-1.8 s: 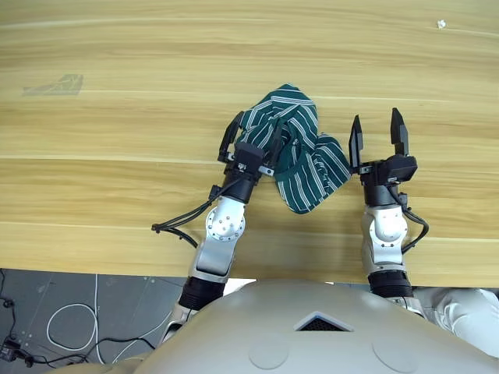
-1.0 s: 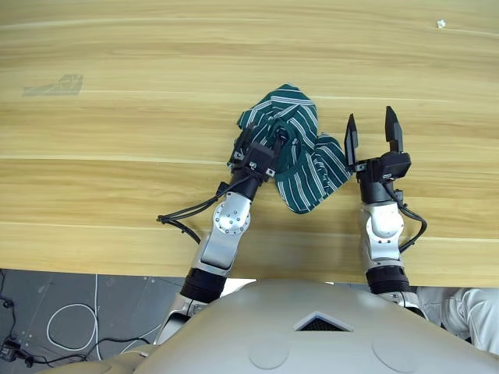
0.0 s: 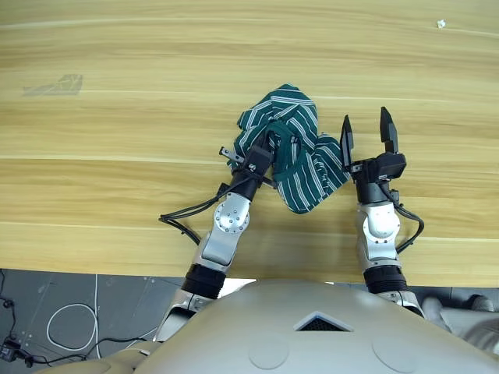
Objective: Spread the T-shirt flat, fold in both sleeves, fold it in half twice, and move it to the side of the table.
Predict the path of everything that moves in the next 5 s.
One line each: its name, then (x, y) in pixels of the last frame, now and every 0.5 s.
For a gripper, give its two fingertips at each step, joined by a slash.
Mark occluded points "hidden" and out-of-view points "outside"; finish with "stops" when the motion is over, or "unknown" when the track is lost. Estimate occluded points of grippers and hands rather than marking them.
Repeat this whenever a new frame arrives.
green striped T-shirt: (293, 146) (294, 146) (294, 144) (294, 143) (294, 143) (293, 141) (290, 135) (286, 131) (281, 133) (275, 135) (288, 107)
left gripper: (265, 131)/(269, 132) (260, 113)/(264, 115) (269, 111)/(274, 113) (276, 108)/(281, 111) (274, 104)/(279, 107) (272, 84)/(278, 87) (256, 69)/(262, 73) (240, 61)/(246, 65) (225, 84)/(231, 87) (211, 106)/(216, 109) (195, 74)/(199, 78)
right gripper: (347, 115)/(383, 107) (285, 193)/(313, 163) (284, 194)/(309, 171) (287, 191)/(301, 177) (290, 182)/(294, 179) (273, 183)/(296, 168) (270, 174)/(303, 154) (272, 164)/(310, 142) (291, 150)/(316, 135) (310, 136)/(322, 128) (367, 76)/(372, 74)

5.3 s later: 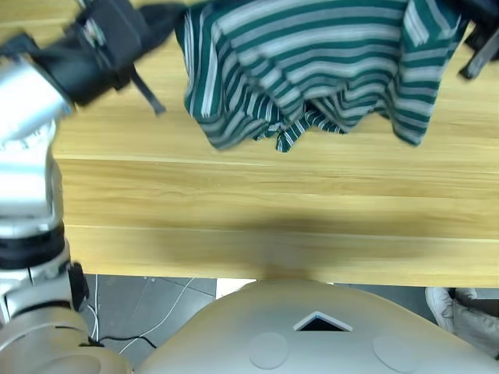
green striped T-shirt: (312, 62) (313, 6) (321, 23) (318, 72) (330, 51) (308, 18) (310, 15) (316, 63) (302, 129) (302, 152) (302, 155)
left gripper: (184, 6)/(187, 12) outside outside (238, 37)/(240, 41) outside outside (243, 1)/(245, 5) (244, 73)/(245, 77) (244, 193)/(244, 197) (242, 229)/(237, 244) (237, 183)/(237, 213)
right gripper: (437, 0)/(441, 0) outside outside (382, 19)/(387, 14) outside outside outside outside (313, 189)/(313, 185) (324, 227)/(322, 218) (346, 223)/(348, 199)

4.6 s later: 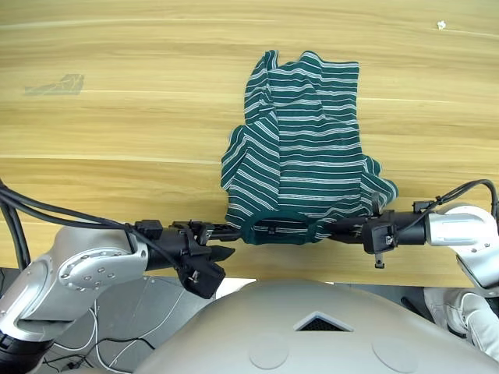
left gripper: (241, 232)/(235, 250) (237, 170)/(237, 204) (232, 108)/(240, 158) (239, 115)/(244, 157) (238, 118)/(242, 161) (184, 122)/(190, 161) (192, 139)/(191, 180) (196, 87)/(201, 136) (262, 52)/(265, 100) (249, 49)/(258, 95) (230, 59)/(247, 103)
right gripper: (327, 237)/(324, 226) (351, 220)/(354, 192) (376, 203)/(384, 157) (376, 183)/(388, 141) (370, 180)/(381, 138) (399, 166)/(419, 124) (403, 171)/(416, 128) (413, 126)/(434, 74) (353, 97)/(371, 46) (349, 94)/(369, 46) (354, 97)/(375, 52)

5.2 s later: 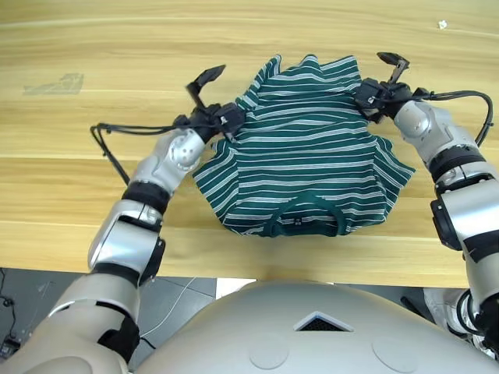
green striped T-shirt: (302, 153) (313, 164) (312, 186) (313, 188) (313, 187) (313, 187) (311, 185) (307, 182) (307, 185) (306, 188) (312, 180)
left gripper: (225, 65)/(246, 108) (229, 90)/(256, 130) (217, 105)/(244, 146) (234, 92)/(257, 141) (281, 60)/(297, 111) (274, 59)/(291, 105) (247, 56)/(271, 97) (229, 51)/(257, 89) (209, 66)/(244, 101) (199, 59)/(242, 95) (101, 0)/(179, 8)
right gripper: (355, 98)/(377, 54) (356, 109)/(381, 67) (354, 134)/(377, 93) (348, 130)/(375, 87) (348, 98)/(376, 51) (353, 111)/(380, 68) (352, 112)/(379, 70) (355, 112)/(382, 71) (361, 113)/(388, 72) (342, 127)/(366, 85) (340, 80)/(366, 30)

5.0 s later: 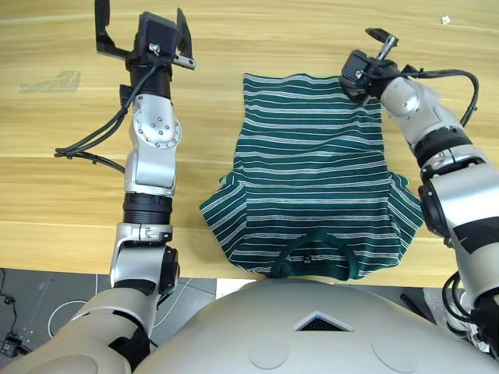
green striped T-shirt: (312, 180) (312, 180) (304, 178) (299, 161) (302, 162) (304, 163) stops
left gripper: (101, 0)/(179, 8) (124, 0)/(203, 26) (140, 5)/(214, 43) (157, 13)/(223, 53) (169, 99)/(217, 115) (182, 185)/(212, 177) (189, 199)/(209, 189) (195, 194)/(206, 189) (200, 190)/(204, 189) (205, 185)/(210, 184) (233, 173)/(238, 173)
right gripper: (340, 80)/(366, 30) (327, 70)/(352, 18) (300, 115)/(306, 70) (299, 99)/(306, 48) (369, 54)/(394, 26) (440, 9)/(481, 4) (447, 0)/(497, 0) (438, 0)/(497, 0) (430, 0)/(497, 0) (424, 0)/(497, 0) (417, 0)/(497, 0)

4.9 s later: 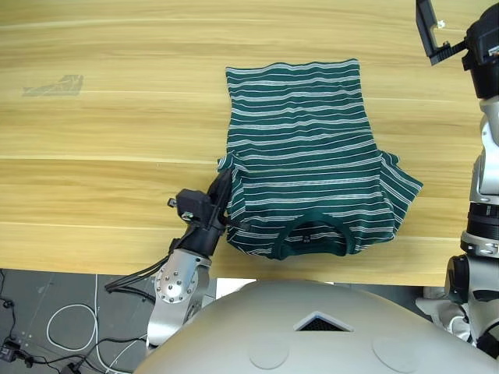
left gripper: (227, 171)/(232, 171) (260, 182)/(264, 184) (275, 199)/(280, 201) (275, 198)/(287, 202) (234, 177)/(247, 184) (159, 159)/(174, 163) (149, 161)/(165, 163) (170, 168)/(185, 171) (176, 169)/(190, 172) (187, 172)/(201, 176) (197, 175)/(210, 179)
right gripper: (417, 0)/(497, 0) (415, 0)/(497, 0) (412, 0)/(497, 0) (404, 13)/(493, 0) (419, 45)/(493, 20) (429, 138)/(463, 121) (414, 193)/(424, 185) (409, 189)/(413, 185) (412, 181)/(415, 178) (385, 190)/(388, 187) (363, 199)/(365, 195)

